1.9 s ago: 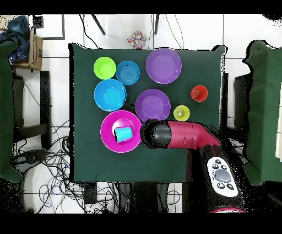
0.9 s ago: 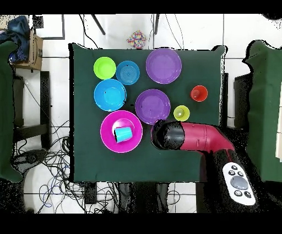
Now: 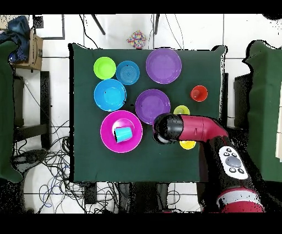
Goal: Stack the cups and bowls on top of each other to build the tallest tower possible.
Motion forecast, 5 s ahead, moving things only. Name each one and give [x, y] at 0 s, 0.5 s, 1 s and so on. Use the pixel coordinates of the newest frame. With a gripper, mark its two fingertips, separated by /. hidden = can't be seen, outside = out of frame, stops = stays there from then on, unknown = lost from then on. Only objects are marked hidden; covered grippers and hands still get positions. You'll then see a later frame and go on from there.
yellow plastic cup: [182, 113] [182, 113] hidden hidden hidden hidden hidden hidden hidden [185, 125] [186, 123]
gripper: [162, 127]/[170, 131] [161, 129]/[169, 132] [166, 122]/[174, 126] [175, 108]/[182, 112] [178, 106]/[186, 110] [179, 109]/[187, 113] [180, 110]/[187, 114] [180, 112]/[187, 116] [177, 114]/[184, 118] [178, 118]/[180, 119] [179, 119]/[179, 119]

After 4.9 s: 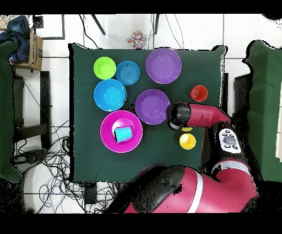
yellow plastic cup: [186, 123] [186, 123] [187, 121] [183, 117] [177, 112] [167, 107] [161, 107] [157, 109] [154, 109] [154, 111] [154, 112]
gripper: [179, 119]/[179, 119] [179, 119]/[179, 119] [182, 115]/[182, 115] [180, 109]/[180, 109] [171, 107]/[171, 107] [163, 101]/[163, 101] [157, 103]/[157, 103] [154, 105]/[154, 105] [150, 104]/[150, 104] [151, 105]/[151, 105] [153, 108]/[153, 108]

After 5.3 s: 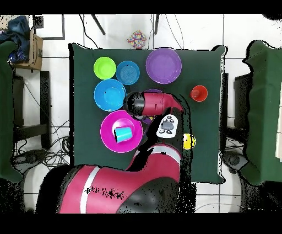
gripper: [153, 109]/[153, 109] [150, 109]/[150, 109] [150, 108]/[150, 108] [149, 108]/[149, 108] [148, 108]/[148, 108] [146, 106]/[151, 110] [145, 106]/[152, 110] [145, 106]/[152, 110] [146, 106]/[153, 111] [148, 105]/[155, 110] [148, 103]/[155, 108]

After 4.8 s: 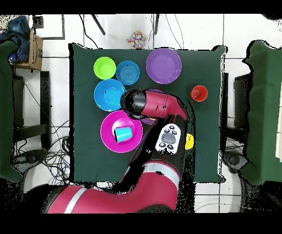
gripper: [148, 104]/[155, 109] [148, 102]/[155, 107] [148, 100]/[155, 106] [155, 98]/[162, 105] [172, 107]/[178, 114] [181, 113]/[188, 121] [181, 112]/[187, 119] [176, 110]/[183, 117] [164, 106]/[172, 112] [152, 94]/[160, 100] [145, 91]/[152, 97]

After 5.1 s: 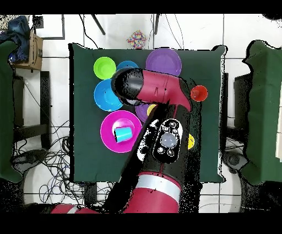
gripper: [145, 91]/[152, 97] [139, 91]/[146, 97] [136, 85]/[142, 92] [134, 80]/[139, 87] [132, 80]/[137, 86] [132, 80]/[137, 86] [132, 80]/[137, 86] [132, 80]/[137, 87] [128, 78]/[134, 85] [125, 68]/[131, 76] [126, 64]/[131, 72]

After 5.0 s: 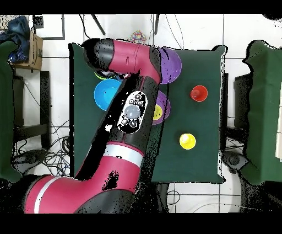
gripper: [126, 65]/[132, 73] [127, 71]/[132, 78] [127, 75]/[132, 82] [124, 71]/[129, 78] [122, 68]/[127, 75] [124, 67]/[129, 74] [127, 67]/[132, 74] [128, 74]/[132, 81] [129, 82]/[134, 88] stops

